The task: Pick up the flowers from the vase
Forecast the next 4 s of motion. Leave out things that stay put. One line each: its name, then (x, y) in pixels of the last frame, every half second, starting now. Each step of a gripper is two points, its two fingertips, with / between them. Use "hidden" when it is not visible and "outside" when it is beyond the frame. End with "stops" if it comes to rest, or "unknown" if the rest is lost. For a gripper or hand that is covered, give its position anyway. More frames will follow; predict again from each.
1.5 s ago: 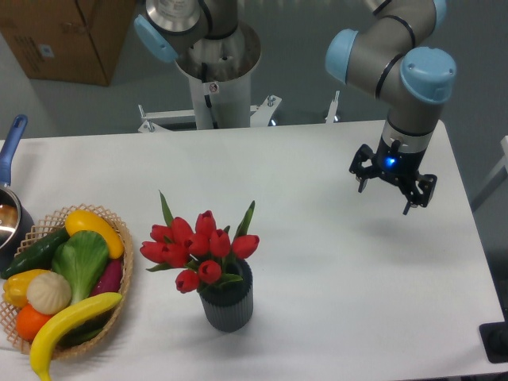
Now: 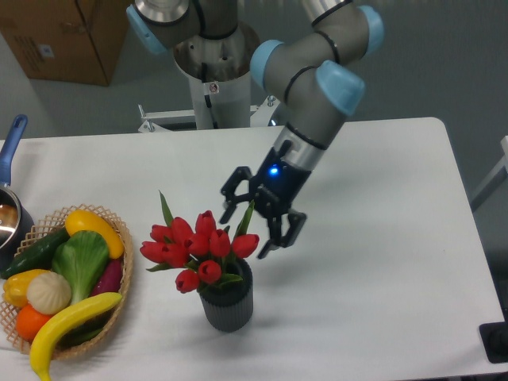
red tulip bouquet: (203, 250) (203, 249) (203, 250) (203, 255) (199, 241) (226, 218) (279, 204) (332, 190) (375, 232)
dark ribbed vase: (227, 294) (227, 294) (227, 294) (231, 286) (231, 278) stops
gripper: (257, 256)/(222, 224) (222, 268)/(191, 232) (232, 279)/(199, 241) (203, 264)/(203, 264) (206, 245)/(206, 245) (202, 215)/(202, 215) (240, 181)/(240, 181) (333, 192)/(333, 192) (390, 227)/(390, 227)

